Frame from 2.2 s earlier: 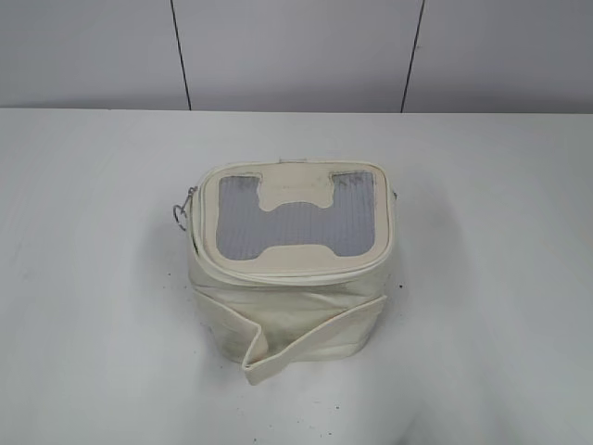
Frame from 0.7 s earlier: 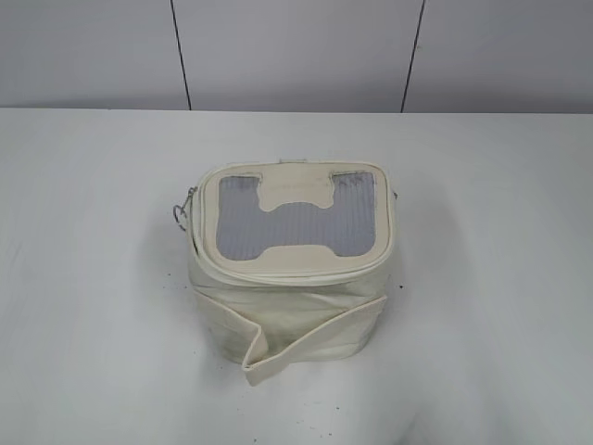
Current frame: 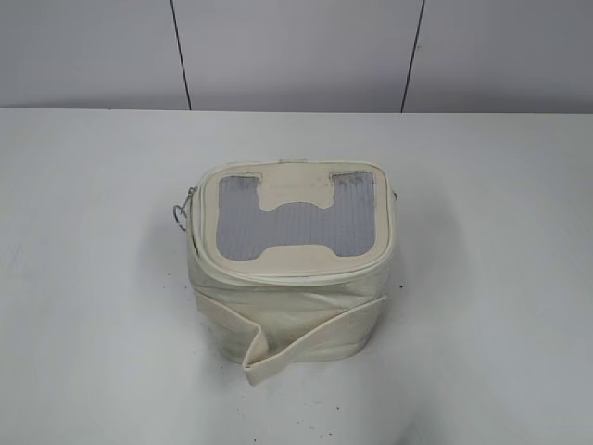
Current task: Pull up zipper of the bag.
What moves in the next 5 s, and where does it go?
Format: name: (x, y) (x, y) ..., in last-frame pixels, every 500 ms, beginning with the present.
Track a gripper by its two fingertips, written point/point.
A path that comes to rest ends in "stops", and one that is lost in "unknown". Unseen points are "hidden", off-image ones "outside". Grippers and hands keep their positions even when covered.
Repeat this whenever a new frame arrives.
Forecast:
metal ring zipper pull: (183, 210) (183, 210) (183, 210) (183, 210) (183, 209) (180, 207) (176, 203) (174, 202) (173, 201) (170, 200) (175, 213)
robot's left gripper: outside outside (3, 158)/(33, 161) (72, 142)/(97, 143) (104, 151)/(124, 157) (118, 188)/(133, 200) (133, 167)/(149, 195) (137, 165)/(150, 209) (166, 178)/(174, 226) (175, 208)/(175, 209) (161, 227)/(161, 227)
robot's right gripper: outside outside (409, 78)/(440, 45) (280, 106)/(291, 82) (228, 166)/(240, 144) (240, 174)/(249, 159) (242, 172)/(243, 170) stops

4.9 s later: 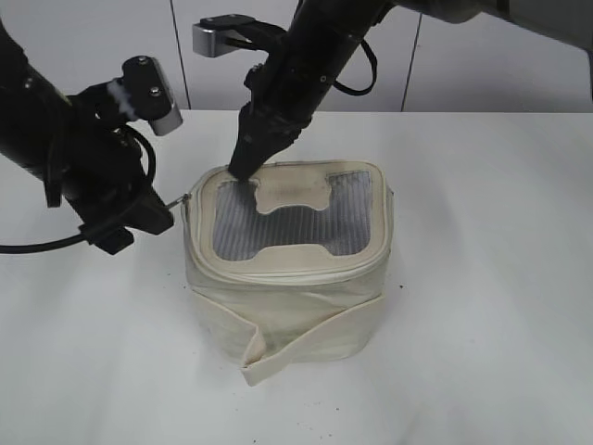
cream bag with mesh lid: (288, 263) (292, 262) (297, 261) (301, 260) (302, 259) (300, 260) (299, 261) (299, 261) (299, 261) (299, 262) (303, 266)
metal ring zipper pull: (167, 209) (217, 238) (267, 267) (318, 296) (342, 289) (337, 291) (328, 297) (327, 297) (328, 298) (327, 299) (323, 309)
robot's left gripper: (163, 224)/(163, 224) (156, 256)/(156, 256) (200, 320)/(200, 320) (326, 328)/(326, 328) (370, 297)/(370, 297) (372, 305)/(373, 305) (281, 220)/(323, 229) (196, 129)/(233, 136) (275, 113)/(307, 126) (329, 138)/(355, 148) (345, 176)/(362, 183)
robot's right gripper: (243, 172)/(244, 171) (242, 172)/(244, 171) (246, 173)/(247, 171) (240, 175)/(241, 174) (239, 175)/(241, 174) (238, 175)/(239, 174) (232, 174)/(254, 164) (308, 133)/(332, 121) (417, 105)/(444, 103) (455, 151)/(480, 150) (452, 182)/(477, 183)

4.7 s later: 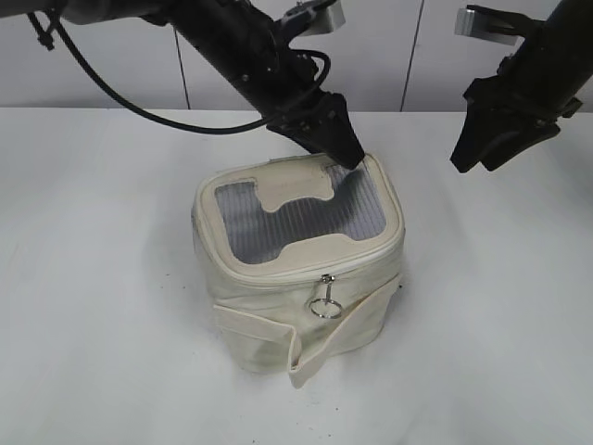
cream bag with mesh lid: (299, 262) (305, 269) (310, 270) stops
metal ring zipper pull: (326, 299) (322, 315) (317, 323) (319, 324) (319, 324) (318, 324) (318, 324) (318, 324) (317, 324) (314, 328) (311, 330)
metal ring zipper pull: hidden hidden hidden hidden hidden hidden hidden hidden hidden (427, 254) (429, 297)
robot's left gripper: (332, 153)/(357, 162) (354, 183)/(358, 185) (368, 189)/(371, 191) (368, 189)/(371, 191) (368, 189)/(371, 191) (368, 189)/(372, 191) (370, 189)/(373, 191) (370, 189)/(373, 191) (370, 189)/(374, 191) (373, 191)/(376, 193) (376, 194)/(379, 195)
robot's right gripper: (459, 165)/(484, 165) (452, 191)/(476, 192) (457, 224)/(474, 226) (442, 247)/(458, 243) (433, 225)/(449, 222) (430, 251)/(446, 243) (411, 258)/(435, 237) (385, 228)/(397, 217) (402, 244)/(402, 244) (434, 269)/(434, 268) (457, 314)/(458, 313)

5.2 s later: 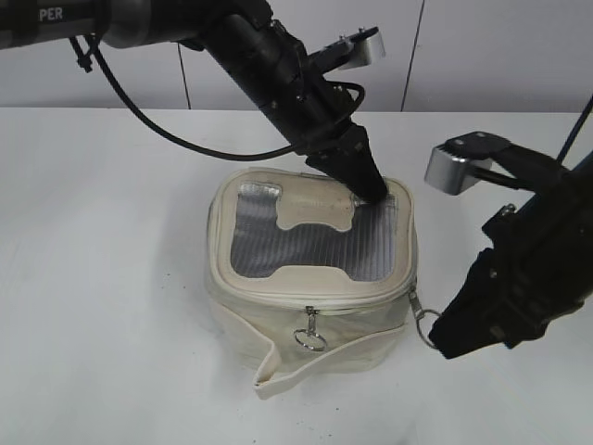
metal ring zipper pull: (310, 331) (305, 329) (297, 329) (293, 330) (294, 324) stops
metal ring zipper pull: (426, 322) (326, 327) hidden (318, 337) stops
robot's left gripper: (375, 194)/(379, 195) (376, 193)/(379, 195) (375, 193)/(379, 194) (341, 113)/(362, 123) (160, 44)/(191, 51) outside outside outside stops
robot's right gripper: (444, 348)/(444, 347) (305, 352)/(306, 352) (281, 364)/(319, 336) (354, 253)/(415, 230) (530, 159)/(591, 160) outside outside outside stops

